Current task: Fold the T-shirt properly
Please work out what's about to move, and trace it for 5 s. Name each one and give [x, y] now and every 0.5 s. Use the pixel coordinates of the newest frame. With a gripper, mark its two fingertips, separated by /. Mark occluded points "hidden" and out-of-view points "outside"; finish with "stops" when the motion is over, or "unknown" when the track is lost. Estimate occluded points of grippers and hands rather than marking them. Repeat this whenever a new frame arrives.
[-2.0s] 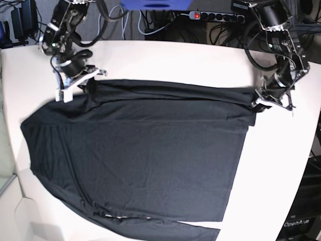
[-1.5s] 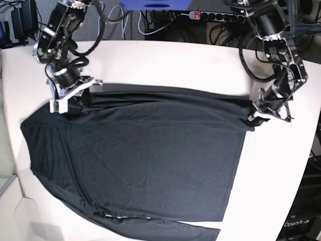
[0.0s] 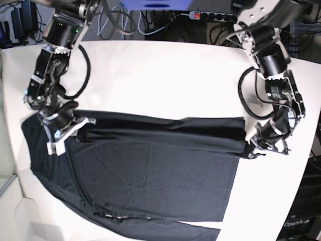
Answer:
robot's left gripper: [248, 155]/[247, 155] [251, 157]/[251, 157] [252, 156]/[251, 156] [245, 165]/[245, 166] [251, 177]/[250, 178] [243, 177]/[242, 177] [240, 168]/[238, 169] [243, 160]/[234, 163] [236, 157]/[231, 159] [226, 153]/[226, 153] [228, 146]/[228, 146]
robot's right gripper: [87, 139]/[86, 139] [85, 147]/[83, 147] [92, 154]/[91, 154] [89, 150]/[88, 151] [89, 154]/[88, 154] [89, 153]/[88, 154] [91, 154]/[79, 155] [85, 153]/[73, 155] [68, 146]/[63, 147] [64, 137]/[62, 137] [62, 134]/[60, 134]

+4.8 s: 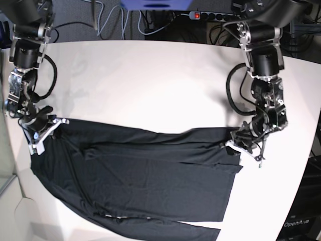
dark long-sleeved T-shirt: [134, 173] [134, 173] [133, 173] [131, 170] [128, 166] [127, 165] [126, 165] [126, 165] [127, 161] [130, 147] [131, 132]
robot's left gripper: [228, 150]/[228, 150] [231, 142]/[231, 142] [233, 139]/[233, 139] [238, 130]/[238, 130] [241, 113]/[241, 113] [243, 134]/[243, 134] [224, 152]/[224, 152] [214, 145]/[214, 145] [225, 128]/[224, 128] [230, 109]/[230, 109] [233, 87]/[233, 87]
robot's right gripper: [62, 135]/[60, 135] [62, 132]/[60, 132] [61, 127]/[59, 128] [58, 118]/[56, 119] [55, 108]/[54, 108] [57, 105]/[55, 105] [57, 105]/[55, 105] [57, 105]/[55, 105] [57, 104]/[55, 104] [56, 93]/[54, 93] [53, 78]/[52, 78]

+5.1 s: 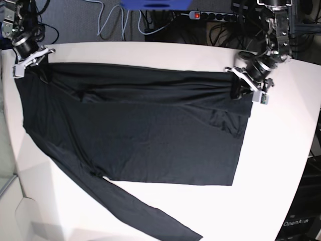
dark long-sleeved T-shirt: [131, 129] [132, 123] [134, 119] [137, 117] [140, 116] [142, 115] stops
robot's left gripper: [233, 85]/[233, 85] [239, 77]/[239, 77] [241, 76]/[240, 76] [244, 77]/[244, 77] [251, 82]/[251, 82] [251, 93]/[250, 93] [262, 86]/[262, 86] [264, 77]/[264, 77] [263, 71]/[263, 71] [262, 63]/[262, 63] [252, 68]/[252, 68]
robot's right gripper: [53, 74]/[52, 74] [52, 72]/[51, 72] [49, 72]/[48, 72] [54, 78]/[53, 79] [72, 67]/[70, 67] [76, 71]/[75, 71] [92, 67]/[90, 68] [106, 67]/[105, 68] [119, 85]/[117, 86] [110, 103]/[109, 104] [122, 90]/[120, 91]

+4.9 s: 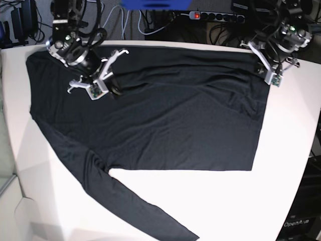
robot's left gripper: [255, 68]/[255, 68] [251, 63]/[251, 63] [252, 66]/[252, 66] [252, 66]/[252, 66] [252, 66]/[252, 66] [252, 66]/[252, 66] [252, 66]/[252, 66] [252, 66]/[252, 66] [254, 71]/[254, 71] [258, 73]/[258, 73] [260, 79]/[260, 79]
robot's right gripper: [122, 90]/[120, 91] [147, 68]/[146, 69] [158, 63]/[156, 64] [158, 63]/[157, 64] [164, 62]/[163, 64] [164, 71]/[163, 72] [154, 99]/[152, 101] [126, 95]/[125, 97] [120, 77]/[119, 78] [104, 78]/[103, 79] [109, 76]/[108, 77]

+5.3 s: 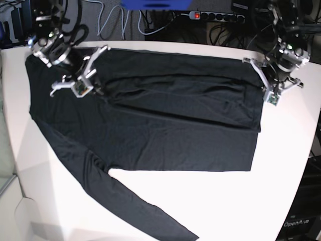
robot's left gripper: [262, 86]/[262, 86] [281, 105]/[281, 105] [283, 131]/[283, 131] [274, 146]/[274, 146] [272, 152]/[260, 150] [260, 161]/[249, 159] [266, 166]/[255, 166] [258, 167]/[243, 167] [255, 161]/[240, 163] [256, 161]/[241, 162] [250, 161]/[248, 162]
robot's right gripper: [104, 91]/[103, 92] [43, 113]/[41, 113] [38, 124]/[37, 124] [57, 152]/[45, 156] [63, 149]/[49, 152] [65, 157]/[51, 159] [75, 159]/[61, 162] [74, 160]/[60, 163] [74, 159]/[60, 162] [75, 155]/[61, 158] [75, 151]/[61, 154]

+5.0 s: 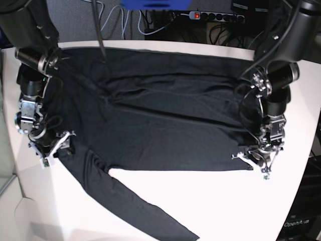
dark long-sleeved T-shirt: [141, 116] [141, 116] [141, 116] [141, 116] [141, 116] [141, 116] [141, 116] [141, 116] [140, 112] [137, 107] [133, 102]
robot's left gripper: [250, 161]/[248, 162] [249, 161]/[248, 161] [247, 160]/[247, 160] [247, 158]/[247, 158] [248, 158]/[247, 158] [248, 158]/[247, 158] [247, 158]/[246, 158] [245, 156]/[244, 156] [252, 154]/[251, 154] [262, 147]/[261, 147] [263, 131]/[262, 130]
robot's right gripper: [75, 151]/[61, 154] [74, 157]/[60, 160] [72, 162]/[58, 165] [67, 159]/[52, 161] [69, 151]/[55, 152] [63, 153]/[62, 153] [67, 151]/[66, 151] [67, 145]/[66, 146] [65, 148]/[64, 148] [47, 138]/[46, 138] [24, 128]/[23, 128]

